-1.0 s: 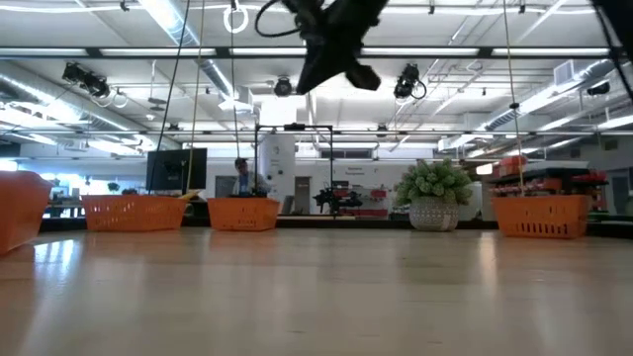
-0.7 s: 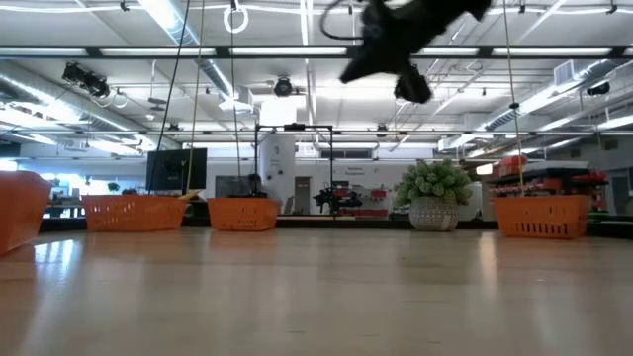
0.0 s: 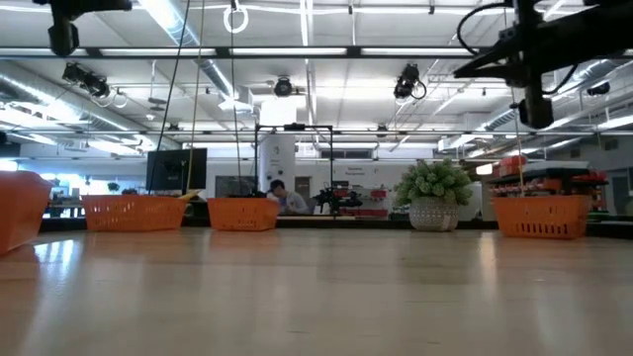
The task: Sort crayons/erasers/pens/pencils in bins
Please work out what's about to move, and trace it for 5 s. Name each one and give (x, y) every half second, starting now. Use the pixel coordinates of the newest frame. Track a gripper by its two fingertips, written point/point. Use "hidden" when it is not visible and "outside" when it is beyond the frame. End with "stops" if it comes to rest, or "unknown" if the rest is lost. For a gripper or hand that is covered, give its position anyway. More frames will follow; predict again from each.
robot's left gripper: (136, 7)/(136, 7) (120, 24)/(120, 24) (135, 64)/(135, 63) (165, 87)/(165, 87) (172, 109)/(172, 108) (176, 112)/(176, 111) (177, 109)/(177, 109) (173, 109)/(172, 104) (174, 114)/(172, 113) (175, 108)/(173, 108) (175, 107)/(173, 106)
robot's right gripper: (450, 78)/(450, 78) (476, 101)/(476, 101) (488, 116)/(488, 116) (494, 127)/(494, 127) (492, 114)/(492, 114) (465, 78)/(465, 78) (465, 81)/(465, 81) (470, 101)/(470, 101) (474, 127)/(474, 127) (470, 130)/(469, 130) (469, 130)/(469, 131)

